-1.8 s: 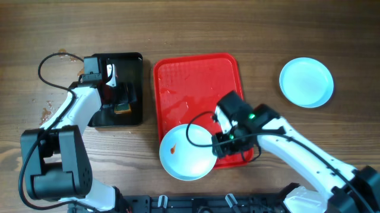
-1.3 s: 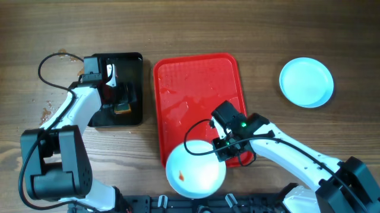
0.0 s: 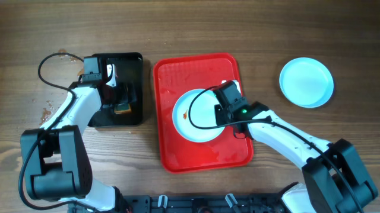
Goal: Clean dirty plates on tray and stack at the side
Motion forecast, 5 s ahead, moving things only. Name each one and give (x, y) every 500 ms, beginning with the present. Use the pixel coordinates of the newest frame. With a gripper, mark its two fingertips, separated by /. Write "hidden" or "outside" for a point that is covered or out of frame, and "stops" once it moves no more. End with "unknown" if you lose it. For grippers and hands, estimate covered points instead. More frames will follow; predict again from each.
green and orange sponge: (122, 101) (121, 102) (121, 104) (121, 105) (124, 107) (123, 111) (123, 106) (136, 103) (168, 101) (182, 98) (170, 94)
robot's left gripper: (109, 100)/(135, 95) (109, 96)/(134, 91) (117, 101)/(126, 99) (112, 97)/(119, 95) (117, 103)/(128, 101) (115, 104)/(130, 101) (124, 108)/(124, 108) (122, 103)/(124, 103) (137, 92)/(137, 92) (192, 109)/(192, 109) (173, 103)/(173, 103)
robot's right gripper: (226, 109)/(226, 109) (223, 105)/(223, 105) (223, 105)/(223, 105) (223, 105)/(223, 105) (223, 105)/(223, 105) (223, 105)/(223, 105) (223, 105)/(223, 105) (223, 105)/(223, 105) (223, 105)/(223, 105) (222, 105)/(223, 105) (219, 107)/(219, 107)

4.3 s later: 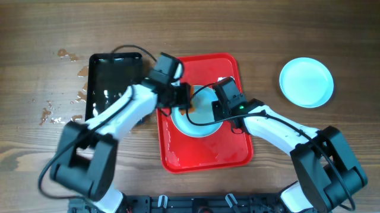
light blue plate, initially sauce-stained: (197, 111) (197, 111) (196, 111) (196, 111) (196, 111) (196, 111) (196, 111) (196, 111) (195, 112) (196, 115) (197, 119)
green and orange sponge: (188, 99) (175, 95) (162, 91) (149, 87) (189, 98) (183, 95) (161, 85) (145, 89) (129, 93) (124, 99) (125, 104)
robot's left gripper: (187, 98)/(187, 98) (184, 108)/(184, 108) (168, 101)/(169, 101) (146, 83)/(146, 83) (178, 98)/(178, 98) (160, 90)/(160, 90) (159, 87)/(159, 87) (174, 106)/(174, 106) (137, 85)/(138, 85) (114, 103)/(135, 98) (103, 89)/(132, 84)

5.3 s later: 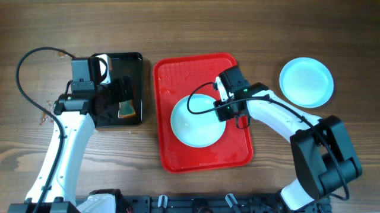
light blue plate, initially sauce-stained: (198, 120) (207, 96) (207, 93) (207, 88) (204, 91) (242, 77) (280, 64) (305, 81) stops
robot's right gripper: (222, 112)/(222, 112) (229, 83)/(229, 83) (222, 83)/(223, 83) (222, 80)/(222, 79) (219, 81)/(219, 81) (217, 81)/(217, 81) (239, 73)/(239, 73) (326, 96)/(327, 97) (252, 81)/(264, 86) (218, 100)/(247, 92) (279, 104)/(309, 109)

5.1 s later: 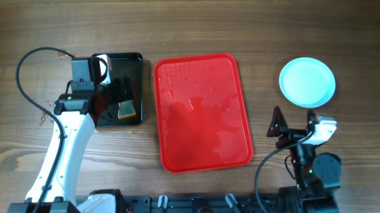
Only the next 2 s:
robot's left gripper: (103, 89)/(132, 85) (103, 89)/(132, 85) (85, 78)/(120, 75) (80, 106)/(118, 106) (102, 112)/(134, 114)
robot's right gripper: (276, 108)/(308, 110) (263, 111)/(295, 106) stops

